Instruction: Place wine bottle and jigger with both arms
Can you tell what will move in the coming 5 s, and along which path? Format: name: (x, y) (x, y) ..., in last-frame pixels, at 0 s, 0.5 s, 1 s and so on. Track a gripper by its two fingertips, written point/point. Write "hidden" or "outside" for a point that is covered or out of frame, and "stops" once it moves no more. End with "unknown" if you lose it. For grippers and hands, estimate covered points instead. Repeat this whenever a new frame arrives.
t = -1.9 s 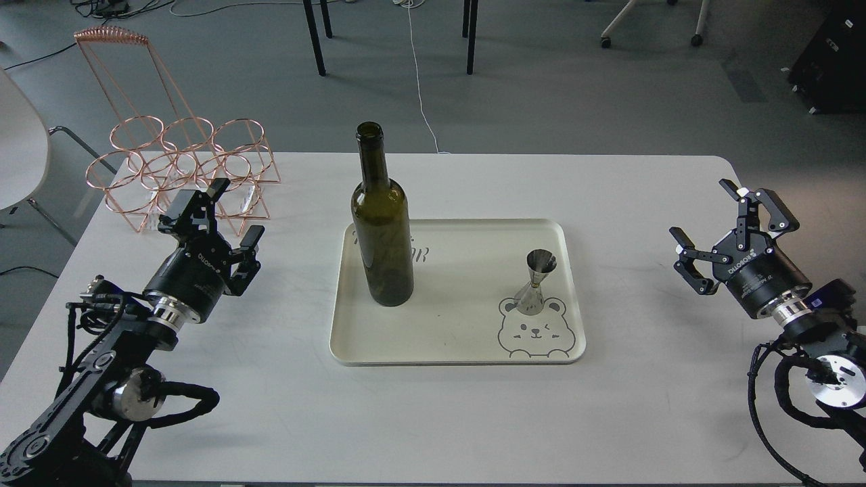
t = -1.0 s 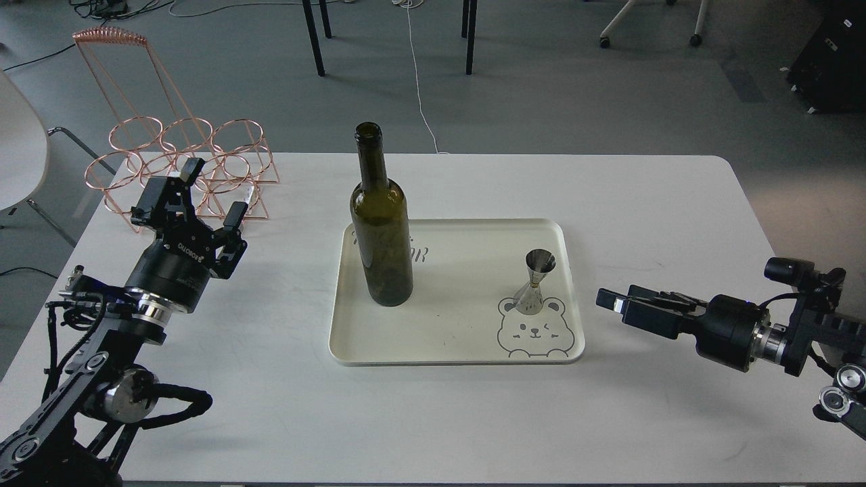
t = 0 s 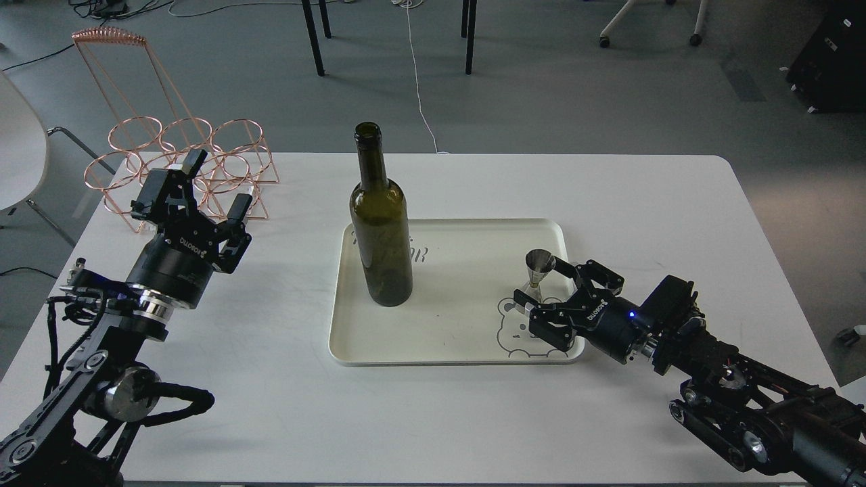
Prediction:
steel jigger: (536, 281) (539, 280) (579, 254) (674, 237) (690, 260) (691, 267) stops
robot's left gripper: (204, 153)/(250, 194) (203, 153)/(249, 194) (203, 150)/(250, 190) (205, 149)/(252, 190) (207, 148)/(254, 189) (207, 148)/(254, 189) (208, 147)/(255, 188) (211, 147)/(258, 189) (185, 137)/(235, 178) (282, 178)/(264, 183) (359, 182)/(322, 149)
robot's right gripper: (515, 294)/(546, 266) (509, 273)/(518, 265) (531, 232)/(539, 225) (655, 219)/(664, 216) (669, 246)/(681, 243) (664, 249)/(689, 242) (680, 268)/(721, 256) (704, 312)/(742, 310) (687, 149)/(680, 192) (645, 157)/(611, 208) (641, 174)/(608, 224)

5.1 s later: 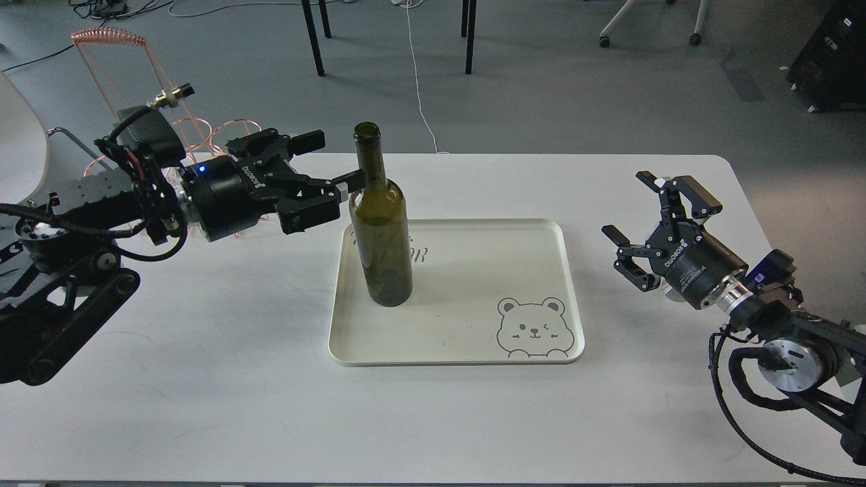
dark green wine bottle: (383, 225) (383, 225) (392, 235) (335, 115) (211, 69) (197, 78) (197, 90) (199, 100) (207, 125) (212, 144) (211, 151)
robot's left gripper: (367, 180)/(330, 146) (405, 184)/(375, 155) (406, 169)/(401, 164) (376, 69)/(372, 65) outside outside (196, 5)/(189, 2) (199, 21)/(189, 17) (209, 52)/(198, 48) (222, 78)/(203, 72) (232, 89)/(185, 75)

